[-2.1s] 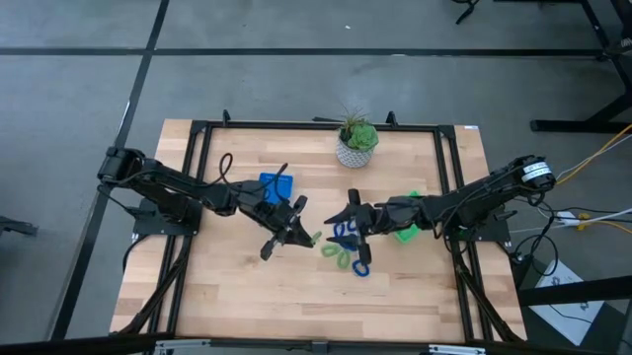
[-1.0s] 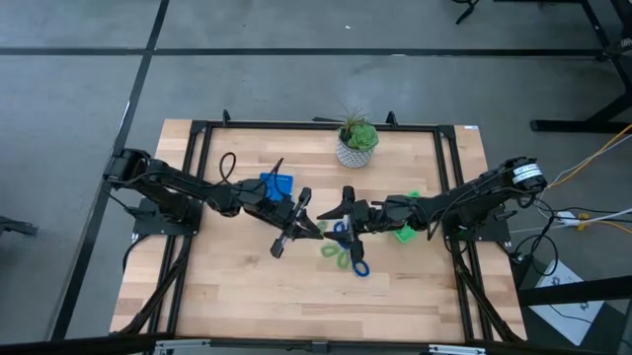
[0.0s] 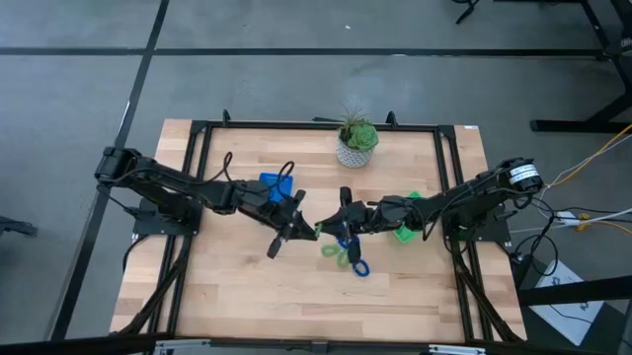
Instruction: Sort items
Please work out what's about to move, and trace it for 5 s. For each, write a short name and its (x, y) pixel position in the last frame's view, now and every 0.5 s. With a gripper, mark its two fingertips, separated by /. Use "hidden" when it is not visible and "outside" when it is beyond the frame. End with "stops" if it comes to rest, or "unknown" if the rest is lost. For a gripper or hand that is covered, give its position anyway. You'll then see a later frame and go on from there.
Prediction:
green hair tie: (318, 230) (318, 229) (327, 234) (353, 220) (385, 218) (398, 221) hidden hidden hidden hidden hidden
robot's left gripper: (318, 237)/(318, 238) (320, 231)/(318, 238) (320, 227)/(317, 238) (318, 225)/(315, 236) (318, 222)/(316, 232) (318, 210)/(318, 221) (319, 196)/(319, 207) (319, 193)/(320, 204) (320, 199)/(319, 210) (319, 215)/(317, 226) (320, 216)/(319, 227)
robot's right gripper: (316, 225)/(316, 224) (316, 225)/(316, 224) (326, 228)/(326, 228) (354, 217)/(354, 216) (386, 218)/(386, 217) (412, 221)/(413, 221) (411, 214)/(413, 212) (408, 214)/(415, 210) (388, 218)/(395, 213) (359, 216)/(363, 209) (333, 226)/(335, 218)

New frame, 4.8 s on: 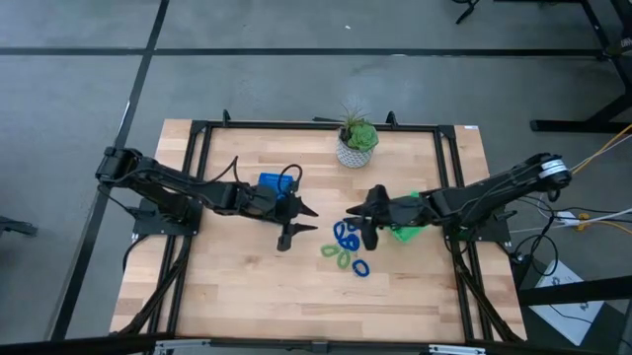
robot's left gripper: (319, 216)/(318, 227) (320, 217)/(320, 228) (324, 218)/(324, 228) (327, 222)/(328, 232) (326, 230)/(326, 240) (322, 241)/(322, 250) (325, 239)/(326, 249) (323, 243)/(325, 252) (324, 253)/(324, 253) (324, 241)/(324, 241) (327, 245)/(326, 249)
robot's right gripper: (344, 218)/(347, 211) (331, 236)/(332, 228) (332, 235)/(335, 227) (347, 220)/(353, 214) (345, 220)/(351, 214) (344, 221)/(350, 216) (344, 221)/(350, 216) (344, 221)/(349, 215) (344, 221)/(349, 216) stops

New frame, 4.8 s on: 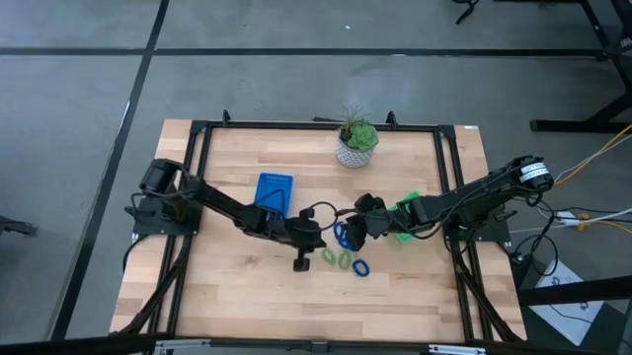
green hair tie: (329, 256) (329, 256) (330, 256) (326, 251) (321, 242) (315, 234) (322, 229) (328, 224) (330, 224) (330, 226) (335, 228)
robot's left gripper: (327, 245)/(327, 246) (332, 245)/(330, 255) (331, 248)/(329, 256) (326, 249)/(326, 252) (320, 245)/(320, 245) (315, 227)/(315, 228) (319, 221)/(319, 222) (326, 218)/(326, 219) (330, 219)/(331, 220) (330, 219)/(331, 222) (326, 218)/(328, 227)

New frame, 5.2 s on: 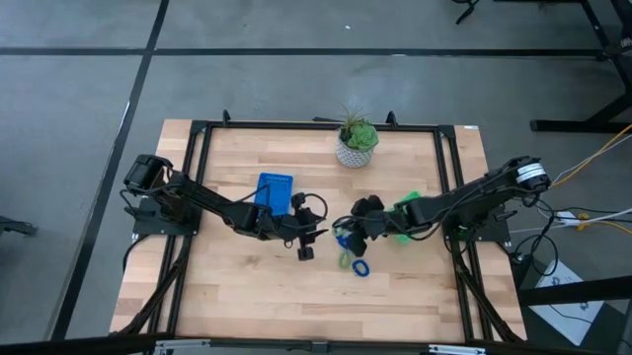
green hair tie: (340, 230) (349, 221) (358, 215) (370, 235) (392, 238) (405, 229) stops
robot's right gripper: (343, 224)/(343, 224) (353, 216)/(353, 215) (360, 213)/(360, 212) (373, 231)/(373, 231) (406, 234)/(407, 234) (419, 218)/(420, 218) (421, 208)/(421, 207) (419, 209)/(423, 206) (408, 211)/(413, 208) (373, 215)/(376, 211) (364, 213)/(366, 209)

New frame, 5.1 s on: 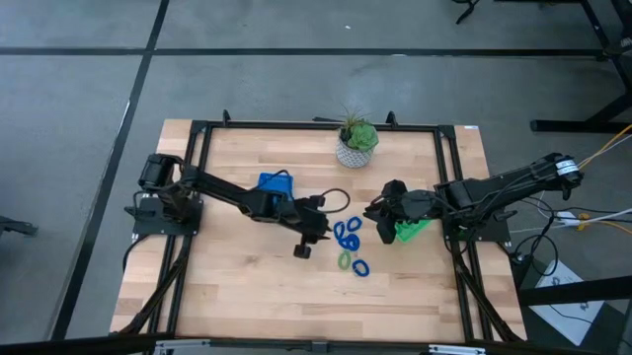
blue hair tie: (339, 230) (339, 230) hidden hidden hidden hidden (325, 220) (316, 214) (307, 209) (301, 204) (290, 202)
robot's left gripper: (332, 232)/(330, 238) (336, 236)/(333, 241) (340, 231)/(337, 237) (338, 233)/(336, 238) (335, 237)/(335, 238) (328, 234)/(328, 235) (328, 225)/(328, 225) (312, 210)/(312, 211) (308, 208)/(308, 209) (304, 205)/(304, 206) (289, 201)/(289, 202)
robot's right gripper: (364, 213)/(366, 209) (363, 213)/(365, 208) (364, 213)/(366, 209) (364, 213)/(366, 209) (364, 213)/(366, 209) (366, 225)/(368, 220) (367, 227)/(369, 222) (358, 234)/(360, 229) (355, 251)/(353, 245) (381, 243)/(378, 238) (388, 239)/(386, 233)

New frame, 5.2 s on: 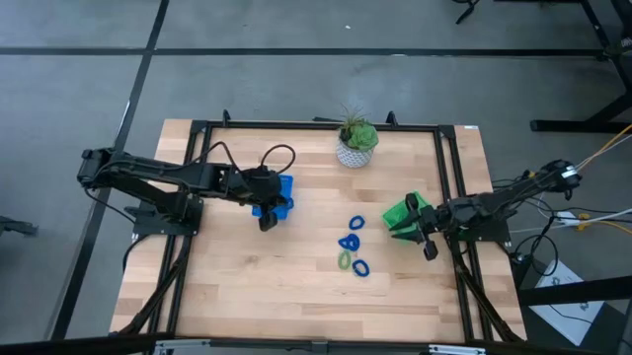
blue hair tie: (286, 203) (280, 201) (274, 200) hidden hidden hidden (316, 188) (323, 184) stops
blue plastic basket: (273, 195) (273, 195) (273, 195) (274, 195) (276, 196) (285, 193) (314, 181) (320, 177) stops
robot's left gripper: (288, 202)/(288, 203) (278, 194)/(279, 195) (271, 182)/(273, 185) (259, 190)/(263, 197) (242, 202)/(244, 208) (268, 210)/(269, 213) (304, 190)/(304, 192) (329, 223)/(328, 225) (345, 232)/(343, 239) (352, 242)/(350, 250) (352, 244)/(349, 250)
robot's right gripper: (391, 236)/(390, 230) (395, 219)/(395, 214) stops

